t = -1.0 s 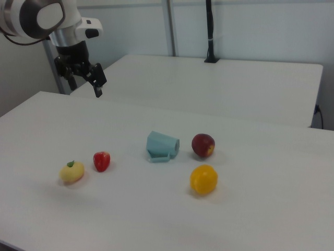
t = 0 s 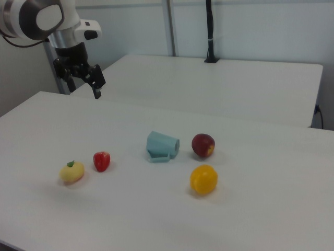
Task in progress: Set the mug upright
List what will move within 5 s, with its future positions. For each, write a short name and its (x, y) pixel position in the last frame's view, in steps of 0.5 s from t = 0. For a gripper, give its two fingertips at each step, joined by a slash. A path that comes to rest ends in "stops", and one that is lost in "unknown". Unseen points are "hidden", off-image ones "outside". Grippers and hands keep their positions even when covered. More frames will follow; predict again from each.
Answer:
light blue mug: (163, 146) (163, 146) (163, 146) (163, 146) (163, 147) (164, 147) (164, 148) (168, 147) (159, 137) (145, 126) (133, 122)
gripper: (98, 97)/(75, 91) (110, 95)/(87, 93) (124, 98)/(107, 103) (132, 109)/(120, 117) (142, 126)/(133, 134) (154, 134)/(147, 142) (166, 137)/(159, 145) (169, 141)/(167, 143) (168, 138)/(167, 139) (151, 129)/(149, 129) (138, 116)/(136, 115)

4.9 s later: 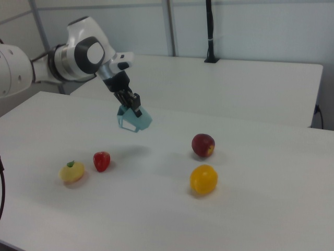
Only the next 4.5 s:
light blue mug: (135, 118) (129, 134) (123, 150) (124, 166) (125, 174) stops
gripper: (140, 115)/(138, 115) (136, 127)/(134, 126) (135, 149)/(133, 148) (135, 169)/(132, 168) (138, 174)/(135, 174) (146, 175)/(130, 172) (148, 157)/(123, 154) (119, 114)/(98, 110) (80, 96)/(60, 89) (90, 91)/(66, 85)

